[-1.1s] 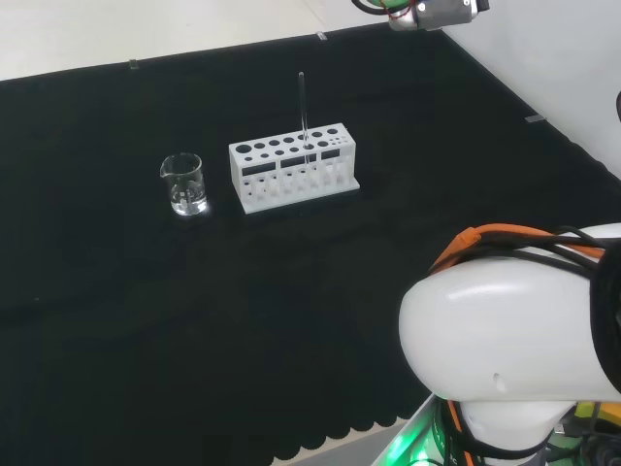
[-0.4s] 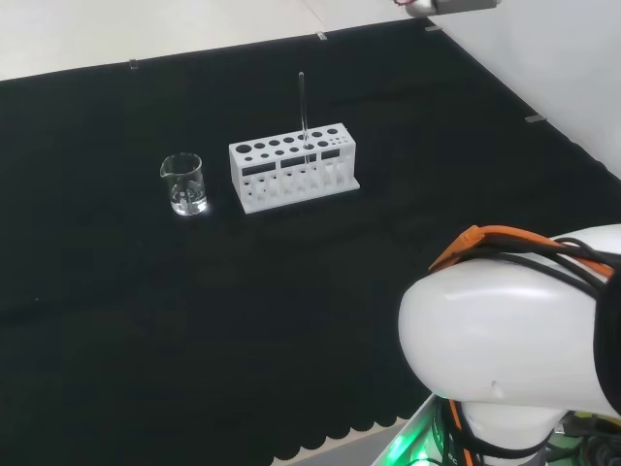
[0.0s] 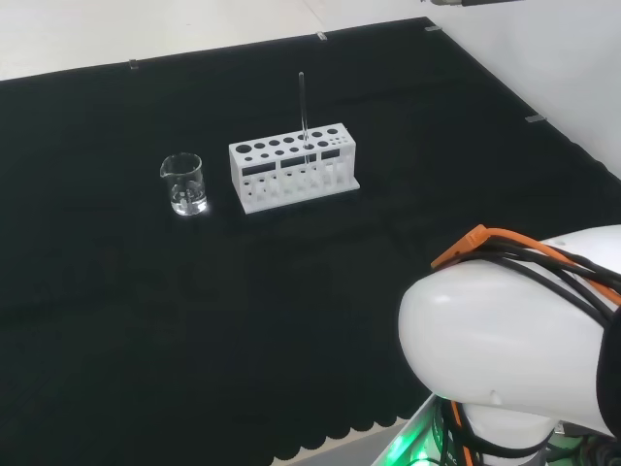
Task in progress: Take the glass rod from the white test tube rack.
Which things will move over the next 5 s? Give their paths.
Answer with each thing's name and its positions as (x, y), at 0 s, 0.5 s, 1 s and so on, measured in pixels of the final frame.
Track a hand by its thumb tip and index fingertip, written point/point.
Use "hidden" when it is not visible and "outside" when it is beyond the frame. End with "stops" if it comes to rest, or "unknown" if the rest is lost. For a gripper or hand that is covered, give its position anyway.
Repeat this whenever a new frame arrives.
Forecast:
five-fingered robot hand: outside outside outside outside outside outside (299, 21)/(312, 0) (297, 30)/(310, 5) (293, 41)/(304, 12) (284, 45)/(294, 17) (275, 57)/(283, 32)

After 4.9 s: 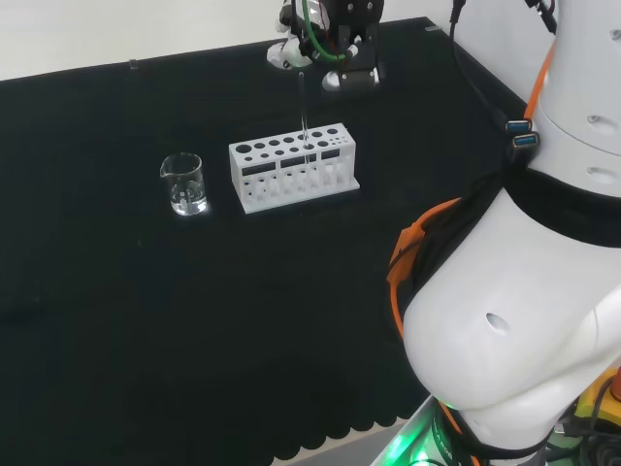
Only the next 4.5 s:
clear glass rod: (305, 129) (304, 129) (304, 129) (303, 129) (304, 129) (305, 129) (303, 125) (302, 110) (302, 87) (301, 64)
five-fingered robot hand: (273, 55)/(280, 28) (282, 65)/(291, 45) (291, 75)/(302, 62) (295, 80)/(306, 76) (293, 82)/(305, 81) (294, 83)/(306, 81) (291, 78)/(302, 75) (290, 63)/(301, 60) (292, 40)/(303, 39) (293, 18)/(305, 17)

